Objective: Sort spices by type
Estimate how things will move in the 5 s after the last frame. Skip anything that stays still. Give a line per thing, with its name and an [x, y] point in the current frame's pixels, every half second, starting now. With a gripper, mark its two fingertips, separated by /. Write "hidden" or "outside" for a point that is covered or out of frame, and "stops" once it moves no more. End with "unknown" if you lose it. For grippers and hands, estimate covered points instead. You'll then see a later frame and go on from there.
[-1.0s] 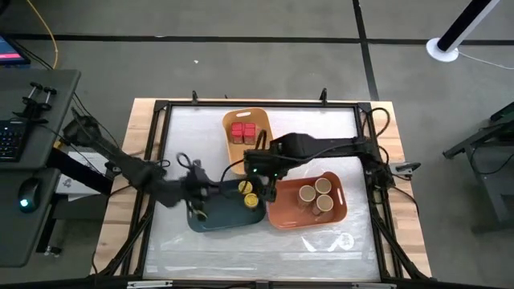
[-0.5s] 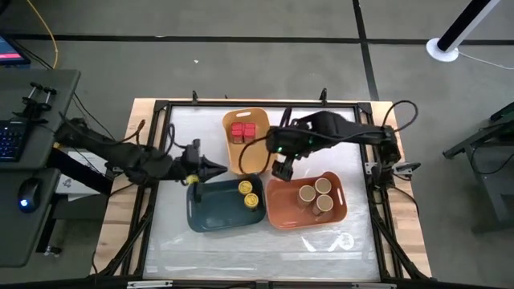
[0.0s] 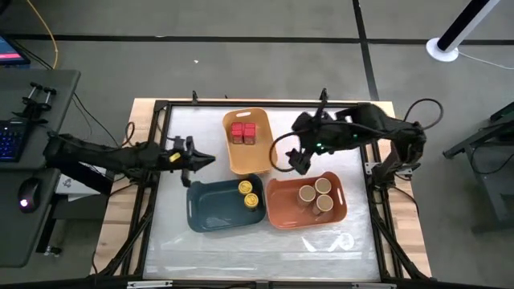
robot's left gripper: [217, 159]/[217, 159] [203, 161]/[203, 161] [204, 164]/[204, 164] [204, 164]/[204, 164] [204, 164]/[204, 164] [204, 164]/[204, 164] [204, 164]/[204, 164] [204, 164]/[204, 164] [204, 165]/[204, 165] [202, 160]/[202, 160] [202, 160]/[202, 160]
robot's right gripper: [287, 154]/[299, 135] [292, 153]/[306, 137] [316, 158]/[327, 148] [327, 158]/[325, 146] [327, 166]/[322, 153] [320, 167]/[321, 152] [319, 170]/[320, 152] [320, 171]/[321, 152] [325, 183]/[322, 163] stops

